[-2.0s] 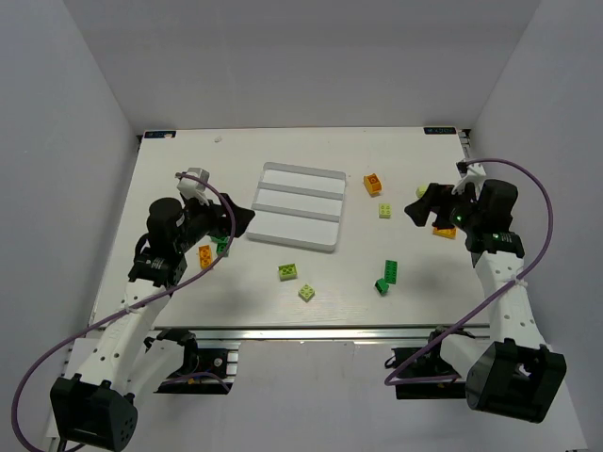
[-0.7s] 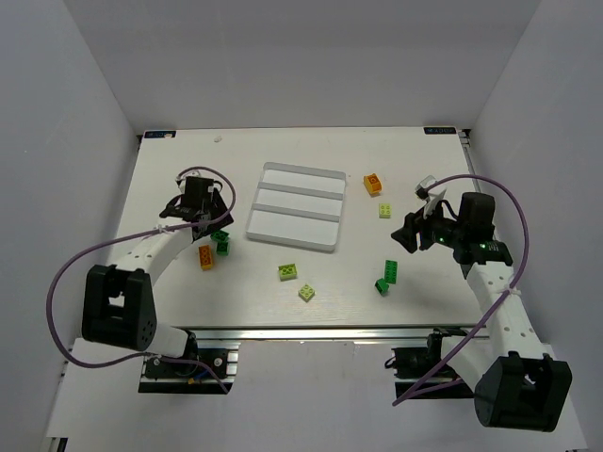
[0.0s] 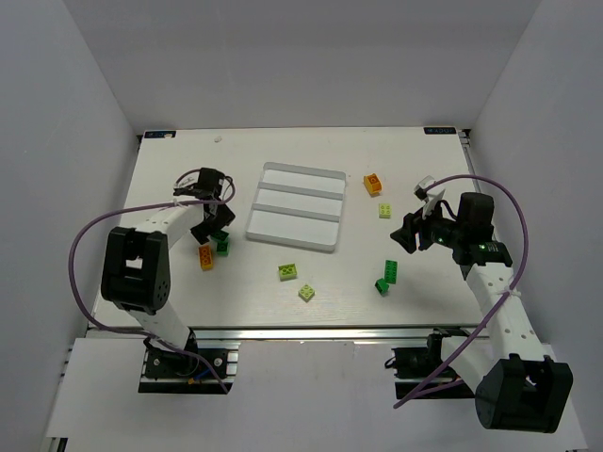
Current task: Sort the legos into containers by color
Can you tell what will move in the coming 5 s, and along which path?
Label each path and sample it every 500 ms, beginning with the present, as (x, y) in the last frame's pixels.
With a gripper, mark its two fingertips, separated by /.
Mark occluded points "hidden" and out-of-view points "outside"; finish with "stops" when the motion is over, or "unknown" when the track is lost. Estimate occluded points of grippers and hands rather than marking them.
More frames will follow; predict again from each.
medium dark green brick: (220, 236) (220, 236) hidden (273, 228) (277, 221) stops
small dark green brick: (222, 250) (222, 250) (222, 250) (222, 250) (222, 250) (222, 250) (222, 250) (222, 250) (223, 250) (230, 239) (252, 221)
robot's left gripper: (207, 239)/(225, 225) (215, 237)/(223, 231) (225, 210)/(234, 205) (260, 221)/(269, 219) (259, 213)/(274, 211) (215, 221)/(241, 212) (210, 250)/(233, 240) (212, 254)/(232, 247) (216, 251)/(228, 247) (225, 240)/(236, 237) (249, 220)/(259, 218)

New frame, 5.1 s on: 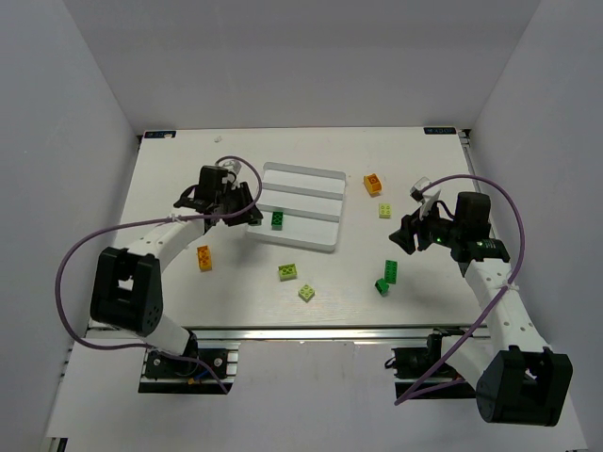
small dark green brick: (382, 286) (382, 286) (382, 286) (382, 286) (382, 286) (382, 286) hidden hidden (316, 226) stops
robot's left gripper: (252, 218)/(261, 216) (252, 218)/(270, 214) (235, 206)/(255, 208) (228, 202)/(250, 204) (226, 202)/(248, 204) (225, 201)/(247, 203) (225, 202)/(247, 204) (225, 202)/(247, 204) (227, 201)/(248, 204) stops
robot's right gripper: (390, 235)/(403, 224) (383, 242)/(398, 224) (385, 274)/(387, 247) (378, 265)/(385, 252) (376, 284)/(387, 269) (378, 285)/(382, 279) (361, 256)/(364, 250) (322, 225)/(324, 219) (316, 223)/(323, 209) (375, 243)/(394, 233) (381, 271)/(405, 262)

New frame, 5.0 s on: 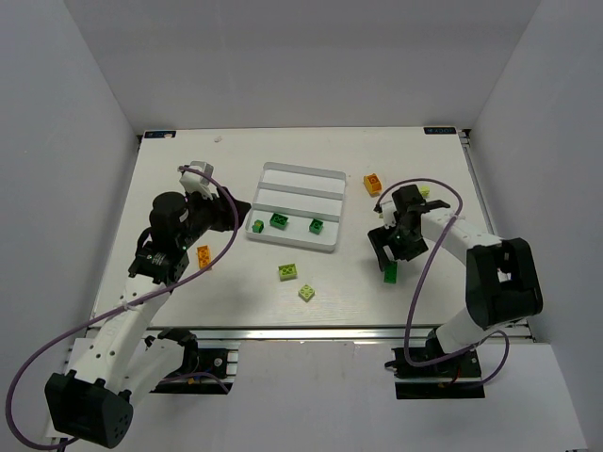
long dark green brick: (390, 272) (394, 271) (382, 259) (339, 234) (301, 218) stops
long orange brick: (204, 258) (204, 258) (204, 258) (204, 258) (204, 258) (204, 258) (204, 258) (204, 258) (204, 258) (221, 230) (259, 205)
robot's left gripper: (230, 200)/(249, 203) (230, 200)/(249, 203) (230, 200)/(249, 203) (229, 200)/(248, 203) (224, 202)/(244, 204) (226, 208)/(228, 208) (201, 237)/(226, 231) (195, 255)/(220, 251) (195, 259)/(208, 257) (223, 223)/(233, 221) (271, 197)/(279, 192)
robot's right gripper: (382, 269)/(406, 259) (386, 270)/(403, 264) (382, 267)/(390, 264) (321, 214)/(327, 207) (291, 218)/(299, 206) (338, 199)/(343, 194) (359, 237)/(369, 225) (365, 232)/(369, 225) (367, 231)/(371, 223) stops

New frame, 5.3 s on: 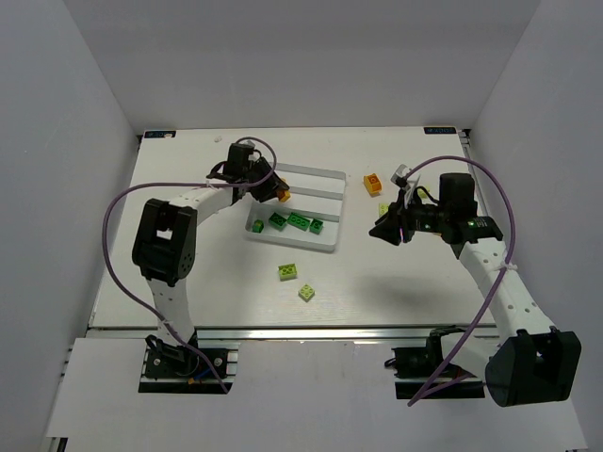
long orange brick: (282, 191) (294, 198) stops
thick orange brick: (372, 185) (372, 185) (372, 185) (373, 184) (373, 184) (342, 188) (315, 194) stops
robot's left gripper: (279, 193)/(287, 187) (279, 190)/(289, 182) (251, 194)/(267, 193) (236, 203)/(256, 205) stops
robot's right gripper: (369, 231)/(375, 223) (371, 231)/(381, 219) (375, 192)/(395, 183) (363, 183)/(384, 174) (367, 185)/(376, 182) (338, 181)/(345, 175) (311, 196)/(316, 189) (314, 195)/(320, 186) (404, 196)/(425, 192) (431, 229)/(459, 224) (440, 238)/(453, 219)

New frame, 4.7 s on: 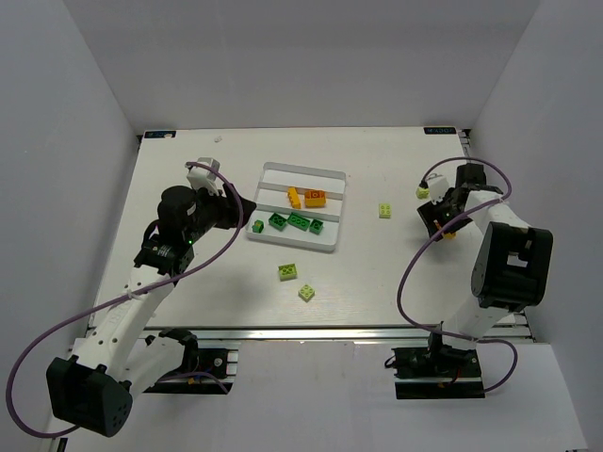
studded orange brick: (445, 230) (445, 230) (447, 227) (412, 222) (321, 173) (325, 197) (327, 205) stops
robot's left gripper: (236, 201)/(255, 203) (237, 200)/(256, 203) (237, 201)/(256, 203) (237, 200)/(255, 203) (235, 201)/(254, 204) (235, 201)/(254, 204) (238, 204)/(259, 207) (263, 217)/(266, 218) (254, 254)/(277, 253) (265, 269)/(290, 276) (275, 260)/(293, 279)
robot's right gripper: (432, 238)/(451, 227) (442, 240)/(451, 219) (442, 231)/(446, 220) (406, 226)/(408, 217) (314, 172)/(318, 163) (318, 199)/(322, 191) (319, 205)/(326, 192) (353, 196)/(367, 183) (363, 235)/(375, 222) (363, 235)/(378, 220) (364, 234)/(380, 219)

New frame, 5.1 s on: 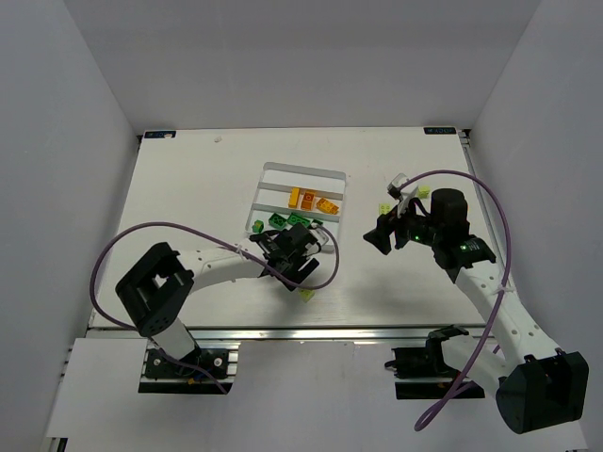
flat lime green brick: (384, 211) (384, 211) (384, 211) (384, 211) (384, 211) (384, 211) (384, 211) (384, 211) (384, 211) (372, 203) (349, 188)
robot's left gripper: (274, 260)/(292, 279) (281, 262)/(291, 276) (295, 263)/(302, 271) (298, 175)/(308, 178) (291, 160)/(301, 161) (282, 164)/(294, 164) (286, 177)/(286, 177) (264, 205)/(279, 205) (256, 205)/(273, 210) stops
robot's right gripper: (364, 234)/(380, 219) (365, 234)/(380, 219) (366, 233)/(381, 219) (375, 225)/(375, 225) (376, 225)/(376, 225) (375, 226)/(377, 224) (369, 234)/(384, 220) (378, 217)/(401, 211) (377, 208)/(398, 206) (381, 213)/(390, 211) (346, 191)/(353, 185)

